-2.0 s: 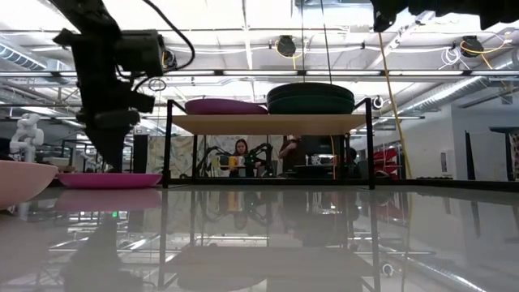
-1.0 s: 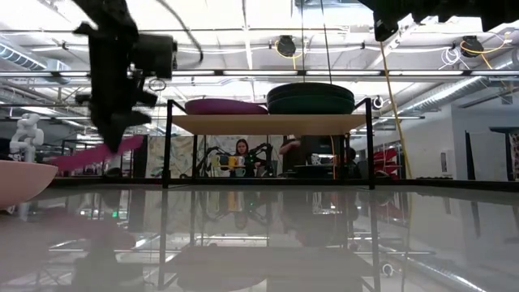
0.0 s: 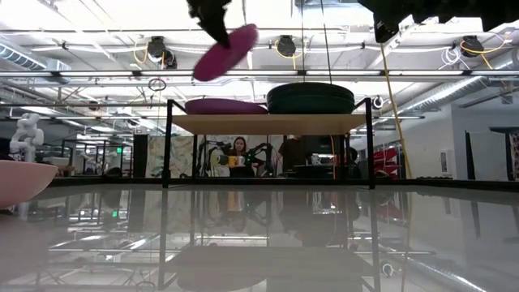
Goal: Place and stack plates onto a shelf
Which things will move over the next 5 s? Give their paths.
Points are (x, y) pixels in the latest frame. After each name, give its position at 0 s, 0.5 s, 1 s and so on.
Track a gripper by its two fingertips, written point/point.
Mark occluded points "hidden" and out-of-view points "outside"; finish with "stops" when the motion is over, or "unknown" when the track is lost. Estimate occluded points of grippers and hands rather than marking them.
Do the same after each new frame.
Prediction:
magenta plate: (225, 53) (221, 93) (225, 96) (225, 95) (225, 86) (225, 104) stops
left gripper: (228, 49)/(227, 44) (205, 98)/(209, 94) (210, 99)/(213, 95) (216, 90)/(218, 85) (226, 66)/(229, 61) (218, 79)/(222, 77) (219, 14)/(222, 10) (220, 19)/(219, 32) (186, 6)/(186, 13) (167, 1)/(169, 16) (167, 2)/(169, 19)
right gripper: (357, 0)/(358, 3) (358, 2)/(358, 6) (358, 2)/(358, 6) (358, 2)/(358, 7) (358, 3)/(358, 7) (360, 3)/(358, 9) (368, 1)/(359, 14) (367, 1)/(359, 14) (363, 7)/(362, 12) outside outside

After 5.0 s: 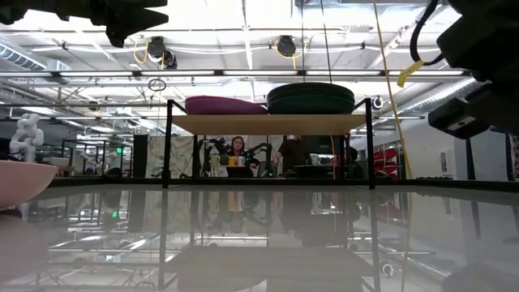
beige plate: hidden hidden (483, 94) (302, 3) (241, 36) (227, 80) (225, 93) stops
left gripper: (167, 2)/(169, 19) (167, 2)/(169, 19) (168, 3)/(170, 19) (170, 6)/(170, 23) (171, 9)/(171, 25) (171, 10)/(171, 25) (171, 11)/(171, 27) (170, 15)/(170, 32) (176, 25)/(175, 40) (159, 46)/(168, 54) (89, 96)/(118, 104)
right gripper: outside outside outside (326, 0)/(328, 2) (260, 40)/(261, 37) (250, 83)/(252, 80) (256, 74)/(257, 69) (272, 33)/(272, 25) (330, 26)/(336, 14) (358, 32)/(366, 20) (361, 34)/(369, 21)

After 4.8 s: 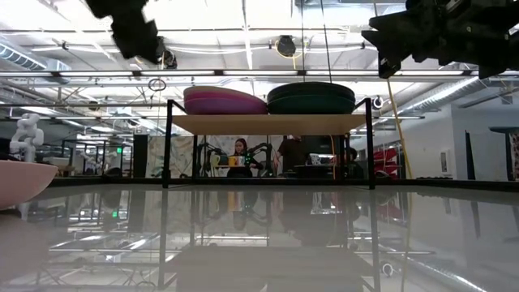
light pink plate: (10, 183) (10, 183) (16, 186) (109, 103) (202, 20) (227, 39) (232, 77) (229, 83) (226, 89) stops
left gripper: (139, 62)/(157, 63) (15, 147)/(60, 165) (39, 187)/(54, 181) (110, 103)/(119, 99) (180, 19)/(185, 16) (198, 41)/(202, 38) (200, 78)/(205, 74) (197, 71)/(203, 66) (194, 64)/(200, 58) outside outside
right gripper: (361, 33)/(369, 21) (361, 34)/(369, 22) (361, 36)/(369, 24) (361, 37)/(369, 25) (361, 38)/(368, 26) (361, 41)/(368, 28) (361, 44)/(367, 31) (361, 46)/(368, 34) (362, 49)/(368, 37) (369, 46)/(375, 34) (384, 32)/(390, 21)

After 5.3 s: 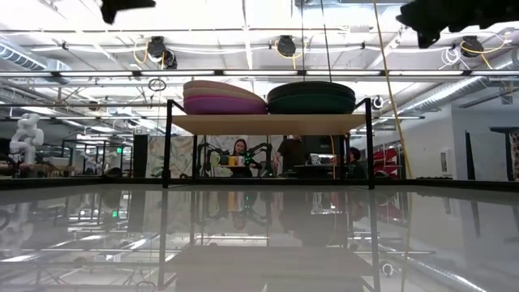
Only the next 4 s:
left gripper: (153, 1)/(156, 5) outside outside (135, 16)/(139, 27) (137, 37)/(141, 47) (139, 56)/(142, 66) (139, 63)/(143, 73) stops
right gripper: (396, 18)/(401, 8) (421, 9)/(427, 2) (412, 23)/(416, 17) (395, 54)/(399, 45) (394, 67)/(398, 57) (393, 83)/(396, 74) (392, 89)/(396, 80) stops

